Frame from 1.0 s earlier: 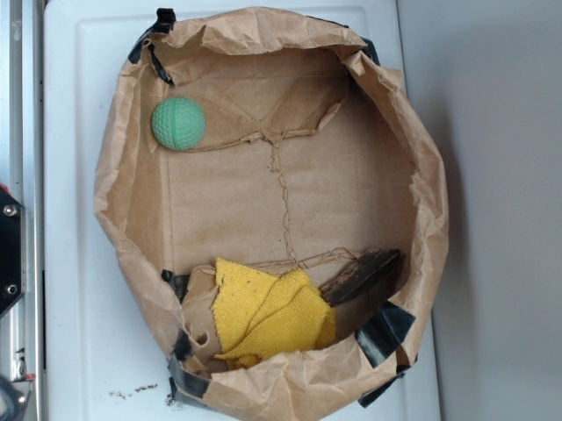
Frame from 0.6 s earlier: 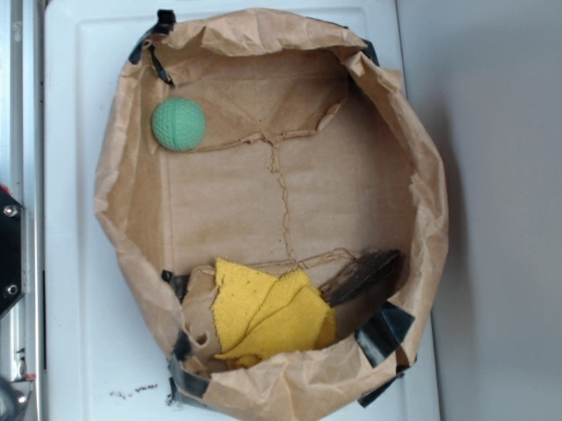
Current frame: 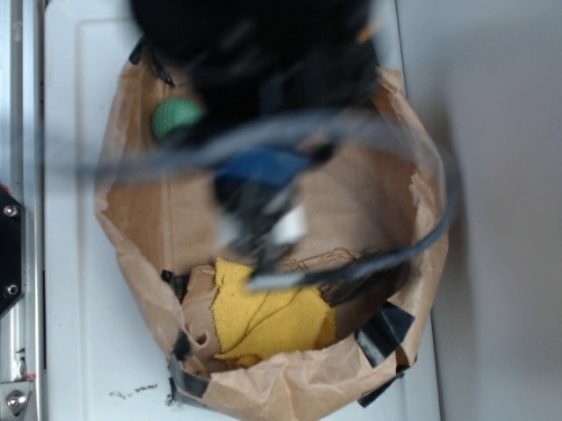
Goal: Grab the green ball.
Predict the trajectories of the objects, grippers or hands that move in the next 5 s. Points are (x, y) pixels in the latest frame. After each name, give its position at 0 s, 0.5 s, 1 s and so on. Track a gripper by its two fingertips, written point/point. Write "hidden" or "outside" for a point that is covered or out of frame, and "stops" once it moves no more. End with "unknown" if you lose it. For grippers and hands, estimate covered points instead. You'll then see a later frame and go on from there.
black robot gripper: (215, 92)/(312, 79) (264, 73)/(344, 66) (274, 63)/(341, 88) (220, 87)/(276, 115) (209, 92)/(263, 121) (214, 96)/(276, 129) (206, 109)/(268, 142) (180, 124)/(236, 154) (167, 96)/(223, 125) (161, 110)/(205, 134) (169, 104)/(213, 128)

